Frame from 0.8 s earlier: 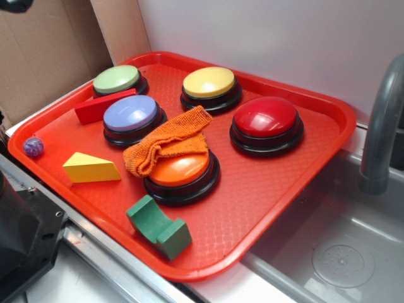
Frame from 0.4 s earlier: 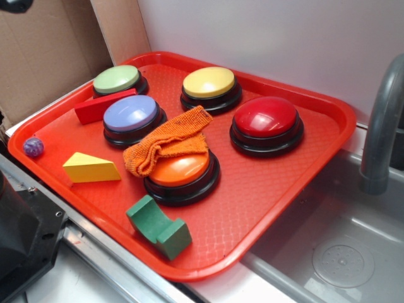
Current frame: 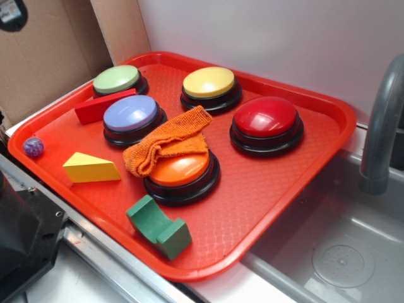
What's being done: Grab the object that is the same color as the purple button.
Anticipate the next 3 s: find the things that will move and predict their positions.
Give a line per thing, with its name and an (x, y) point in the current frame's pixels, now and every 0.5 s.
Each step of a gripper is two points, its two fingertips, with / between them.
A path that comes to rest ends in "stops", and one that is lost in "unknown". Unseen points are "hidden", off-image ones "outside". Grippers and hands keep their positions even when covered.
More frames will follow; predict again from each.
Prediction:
robot's right gripper: outside/(11, 32) outside/(24, 56) (13, 76)/(42, 92) (20, 111)/(48, 128) (20, 131)/(46, 150) (15, 142)/(41, 161) (21, 146)/(39, 158)

